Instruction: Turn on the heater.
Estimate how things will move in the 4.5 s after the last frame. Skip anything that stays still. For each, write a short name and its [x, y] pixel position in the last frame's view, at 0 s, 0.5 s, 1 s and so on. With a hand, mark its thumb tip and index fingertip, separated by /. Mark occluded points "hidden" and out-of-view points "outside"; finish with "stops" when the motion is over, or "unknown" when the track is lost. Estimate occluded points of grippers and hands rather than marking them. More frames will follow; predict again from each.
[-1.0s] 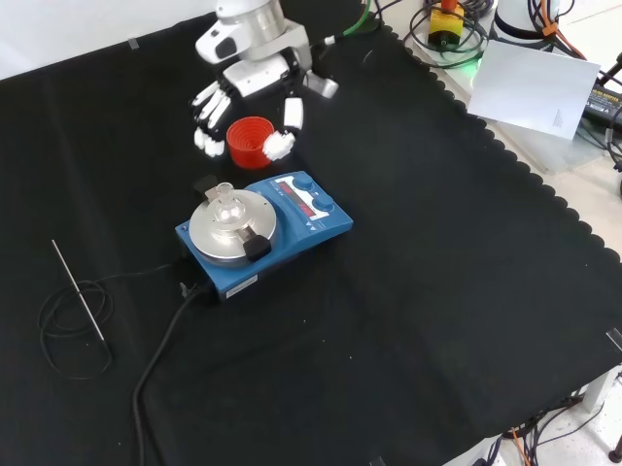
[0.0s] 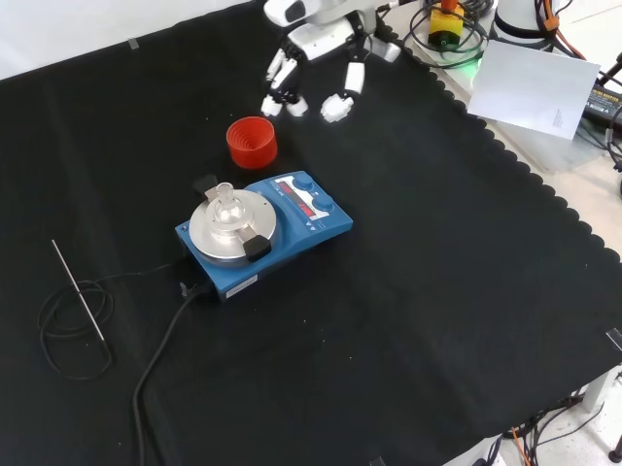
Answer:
white robot hand: [328, 116]/[270, 112] [354, 113]/[296, 117] [358, 123]/[304, 138] [362, 133]/[312, 158] [365, 143]/[320, 178] [366, 150]/[324, 188] [363, 153]/[322, 192] [361, 155]/[319, 194] stops

